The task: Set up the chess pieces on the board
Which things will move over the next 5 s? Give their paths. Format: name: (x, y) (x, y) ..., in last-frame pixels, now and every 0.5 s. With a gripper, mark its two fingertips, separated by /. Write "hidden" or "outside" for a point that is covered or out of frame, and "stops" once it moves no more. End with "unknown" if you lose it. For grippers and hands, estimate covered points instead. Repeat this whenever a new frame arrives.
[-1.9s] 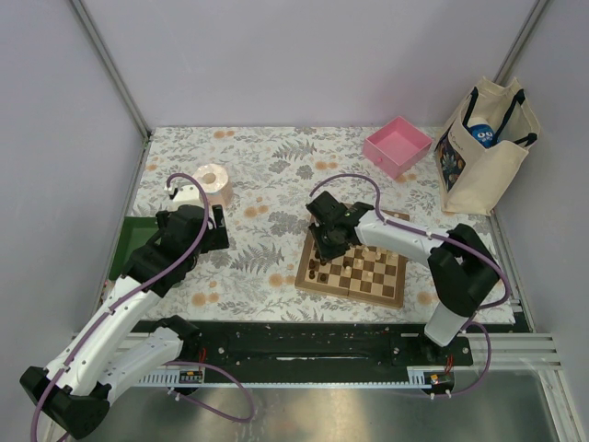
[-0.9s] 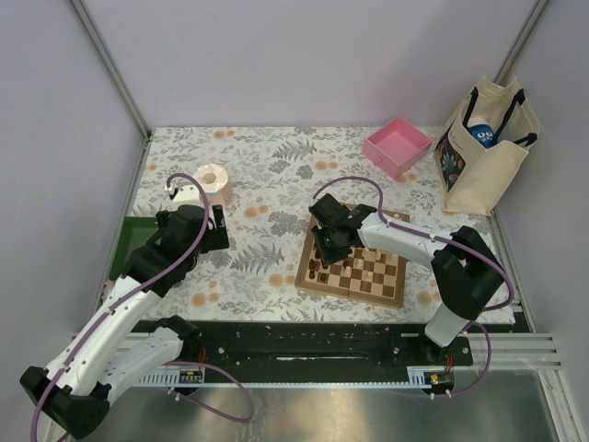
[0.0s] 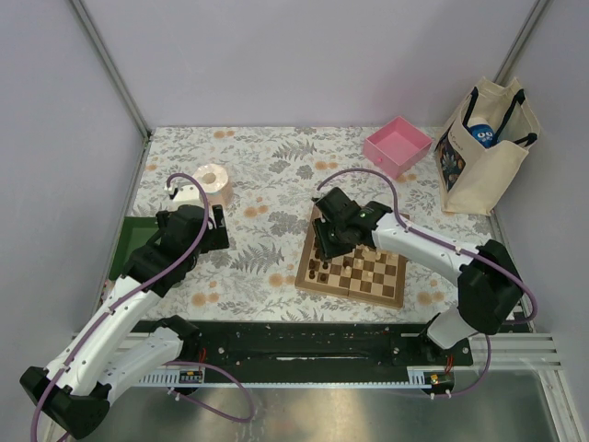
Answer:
robot's right gripper: (321, 258)/(329, 255) (310, 272)/(319, 269) (308, 274)/(317, 271) (308, 274)/(315, 272) (308, 274)/(314, 272) (308, 274)/(313, 272) (306, 273)/(315, 270) (318, 236)/(338, 232) (310, 250)/(327, 247) (306, 261)/(320, 258) (307, 261)/(317, 259)

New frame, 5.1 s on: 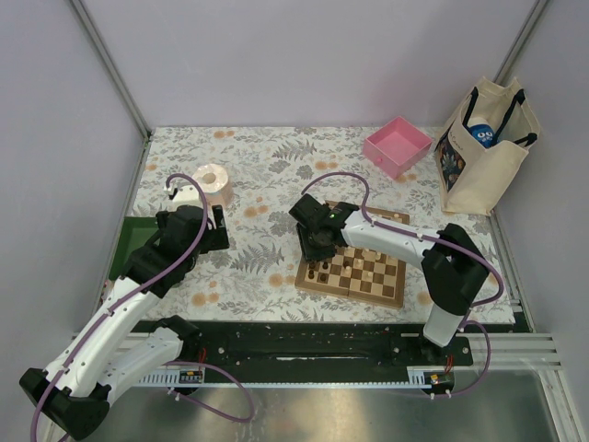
robot's right gripper: (307, 261)/(317, 259) (309, 261)/(315, 259) (311, 261)/(315, 260) (313, 260)/(317, 259) (313, 261)/(318, 259) (310, 260)/(320, 257) (324, 238)/(341, 236) (332, 239)/(345, 238) (326, 242)/(337, 242) (326, 244)/(334, 244) (327, 245)/(331, 244)

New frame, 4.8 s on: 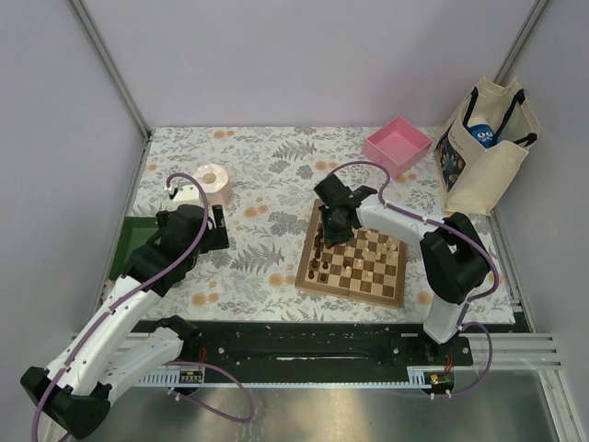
dark pawn: (346, 263) (346, 263) (346, 263) (346, 263) (346, 263) (346, 263) (346, 263) (346, 263) (346, 263) (345, 261) (333, 242)
robot's right gripper: (328, 244)/(332, 244) (327, 247)/(330, 247) (328, 254)/(331, 253) (326, 255)/(330, 255) (326, 251)/(334, 250) (330, 240)/(339, 239) (338, 246)/(347, 245) (342, 258)/(352, 257) (342, 260)/(350, 259) (345, 261)/(349, 261) (333, 240)/(337, 240)

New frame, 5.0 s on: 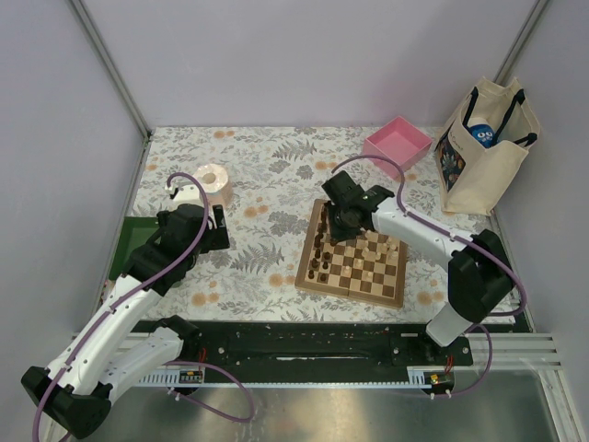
robot's right gripper: (333, 240)/(337, 240) (329, 240)/(332, 240) (328, 243)/(332, 242) (327, 243)/(334, 242) (332, 234)/(340, 233) (333, 238)/(339, 237) (334, 237)/(337, 237) (332, 234)/(335, 234) (329, 235)/(336, 234) (343, 216)/(353, 216) (349, 227)/(359, 227)

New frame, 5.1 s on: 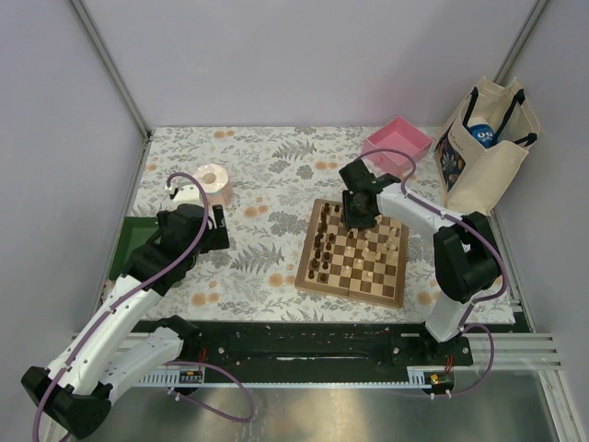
dark pawn: (351, 235) (350, 234) (346, 229) (340, 223) (335, 225) stops
robot's right gripper: (349, 229)/(359, 229) (351, 233)/(355, 232) (346, 227)/(349, 227) (339, 217)/(343, 217) (335, 223)/(338, 222) (331, 224)/(334, 224) (331, 225)/(335, 225) (330, 228)/(336, 227) (335, 214)/(344, 214) (338, 214)/(346, 214) (341, 216)/(346, 216)

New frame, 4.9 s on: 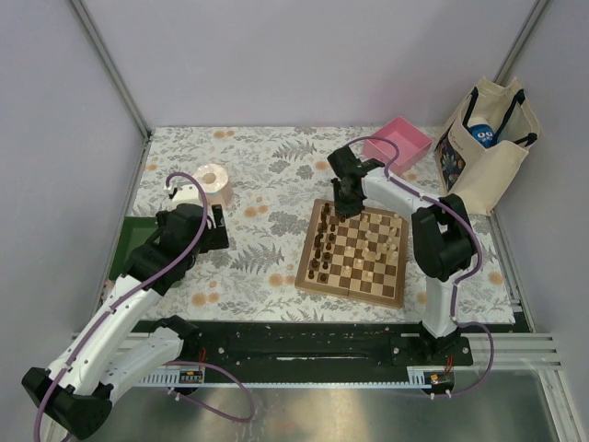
robot's right gripper: (341, 217)/(347, 216) (339, 216)/(342, 216) (337, 216)/(340, 216) (335, 215)/(339, 215) (335, 213)/(343, 213) (347, 201)/(377, 202) (360, 228)/(390, 229) (366, 246)/(392, 248) (389, 244)/(407, 248) (389, 250)/(401, 253) (393, 254)/(399, 255)

